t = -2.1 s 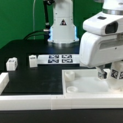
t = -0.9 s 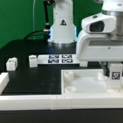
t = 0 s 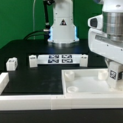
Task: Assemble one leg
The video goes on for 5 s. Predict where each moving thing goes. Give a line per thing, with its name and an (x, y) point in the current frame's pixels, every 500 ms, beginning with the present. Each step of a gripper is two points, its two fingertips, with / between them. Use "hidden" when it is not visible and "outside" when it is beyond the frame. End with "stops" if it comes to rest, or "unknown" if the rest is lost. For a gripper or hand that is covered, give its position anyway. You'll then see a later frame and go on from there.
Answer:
gripper: (114, 74)/(122, 77) (108, 73)/outside (107, 74)/outside (107, 77)/outside (112, 76)/(121, 74) (111, 76)/(122, 75) (112, 75)/(122, 77) (113, 75)/(121, 78) (109, 73)/outside (108, 75)/outside (106, 79)/outside

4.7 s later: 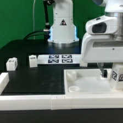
gripper: (107, 77)/outside (107, 79)/outside (113, 78)/(122, 76) (111, 78)/(121, 78) (113, 76)/(122, 79) (113, 75)/(122, 81) (108, 75)/outside (106, 78)/outside (105, 79)/outside (112, 79)/(121, 78) (113, 77)/outside

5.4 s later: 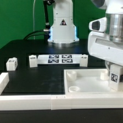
gripper: (114, 77)/(122, 81) (116, 77)/(121, 81) (108, 76)/outside (105, 79)/outside (105, 80)/outside (111, 80)/(122, 80) (113, 80)/(122, 82) (115, 79)/(122, 83) (115, 77)/(122, 85) (110, 76)/outside (105, 78)/outside

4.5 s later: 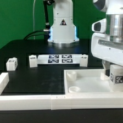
gripper: (110, 76)/outside (105, 78)/outside (108, 77)/outside (112, 77)/outside (114, 77)/outside (112, 76)/(122, 79) (114, 75)/(119, 79) (114, 75)/(121, 80) (109, 73)/outside (105, 75)/outside (103, 75)/outside

